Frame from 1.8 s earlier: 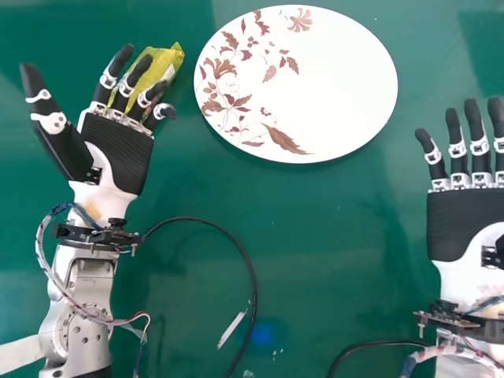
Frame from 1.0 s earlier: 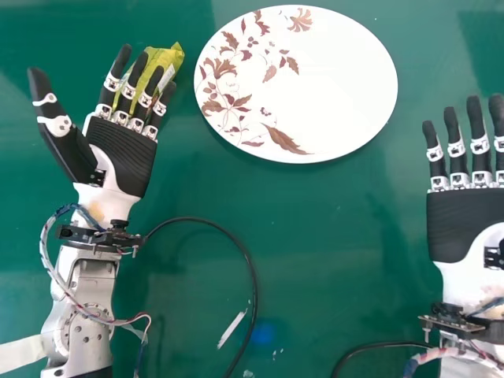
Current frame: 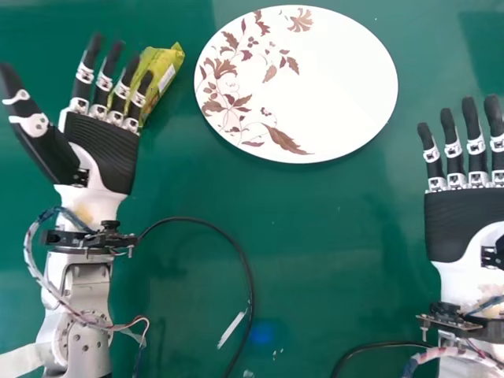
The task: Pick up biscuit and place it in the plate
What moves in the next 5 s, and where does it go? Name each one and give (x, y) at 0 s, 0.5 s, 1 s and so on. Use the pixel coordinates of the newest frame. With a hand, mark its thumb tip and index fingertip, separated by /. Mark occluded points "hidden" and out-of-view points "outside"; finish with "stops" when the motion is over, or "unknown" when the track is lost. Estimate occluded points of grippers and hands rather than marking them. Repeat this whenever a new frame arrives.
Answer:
left robot hand: (4, 66)/(98, 36) (1, 66)/(62, 10) (0, 59)/(39, 0) (2, 27)/(36, 0) (61, 6)/(24, 0) (137, 17)/(41, 0) (149, 26)/(70, 0) (158, 37)/(98, 0) (159, 57)/(117, 3) (161, 73)/(121, 20) (163, 88)/(124, 36)
right robot hand: (502, 161)/(491, 98) (502, 161)/(486, 101) (502, 161)/(481, 104) (502, 162)/(480, 105) (502, 162)/(477, 106) (502, 162)/(480, 104) (502, 160)/(481, 99) (502, 158)/(483, 95) (502, 158)/(487, 94) (502, 159)/(491, 93) (502, 159)/(496, 93)

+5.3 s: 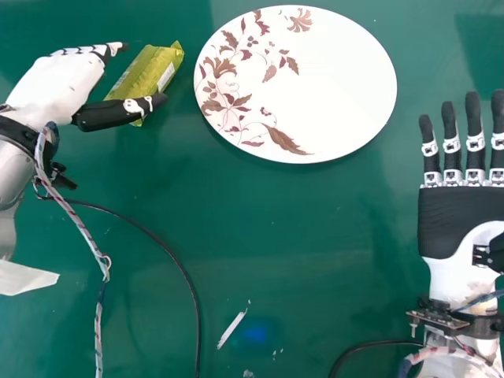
yellow biscuit packet: (143, 83) (143, 83) (143, 83) (144, 82) (148, 80) (150, 77) (149, 75) (145, 72) (142, 69) (147, 65) (153, 61)
left robot hand: (165, 97)/(127, 46) (165, 102)/(126, 55) (166, 108)/(126, 64) (167, 112)/(127, 71) (169, 111)/(128, 72) (169, 105)/(128, 68) (165, 99)/(125, 66) (158, 88)/(120, 64) (150, 76)/(116, 63) (155, 72)/(120, 60) (160, 68)/(124, 57)

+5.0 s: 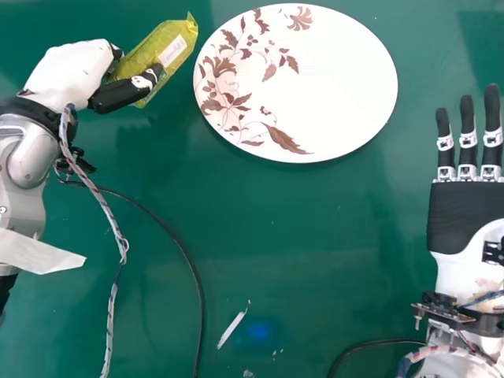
yellow biscuit packet: (153, 61) (145, 50) (138, 39) (136, 28) (143, 14) (181, 18) (216, 23) (244, 24) (262, 26) (276, 34) (281, 51)
left robot hand: (160, 68)/(124, 57) (152, 57)/(114, 47) (144, 47)/(104, 37) (141, 33)/(101, 24) (147, 14)/(108, 5) (183, 26)/(143, 7) (216, 30)/(177, 6) (243, 31)/(205, 4) (258, 34)/(222, 7) (270, 41)/(235, 13) (275, 59)/(243, 30)

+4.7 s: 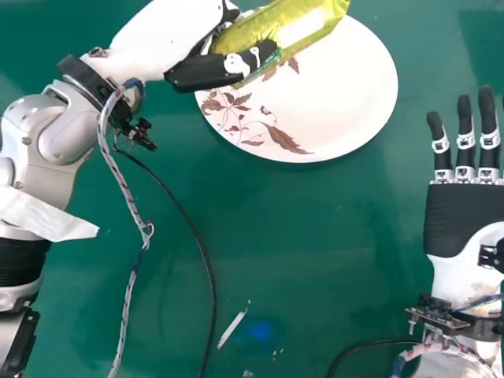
yellow biscuit packet: (281, 37) (280, 60) (280, 83) (276, 99) (273, 106) (273, 108) (273, 107) (272, 107) (272, 107) (271, 97) (270, 100)
left robot hand: (274, 44)/(240, 16) (276, 68)/(245, 39) (279, 93)/(250, 63) (279, 111)/(254, 79) (275, 117)/(252, 85) (275, 119)/(252, 88) (276, 129)/(252, 86) (275, 138)/(250, 84) (274, 142)/(248, 82) (269, 117)/(249, 62) (265, 85)/(241, 37)
right robot hand: (502, 161)/(502, 90) (502, 162)/(502, 90) (502, 162)/(502, 90) (502, 162)/(502, 89) (502, 162)/(502, 87) (502, 161)/(502, 87) (502, 161)/(502, 89) (502, 161)/(497, 91) (502, 161)/(489, 93) (502, 162)/(487, 95) (502, 163)/(484, 100)

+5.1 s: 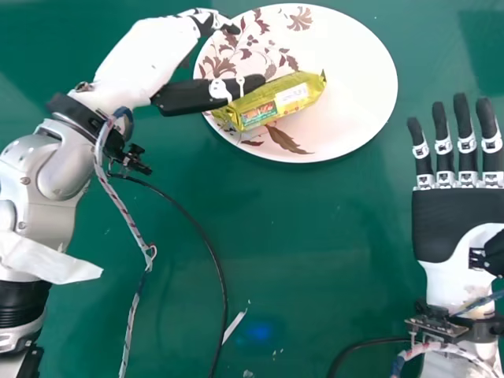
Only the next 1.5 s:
left robot hand: (264, 79)/(239, 31) (242, 44)/(230, 9) (214, 0)/(216, 0) (152, 0)/(184, 0)

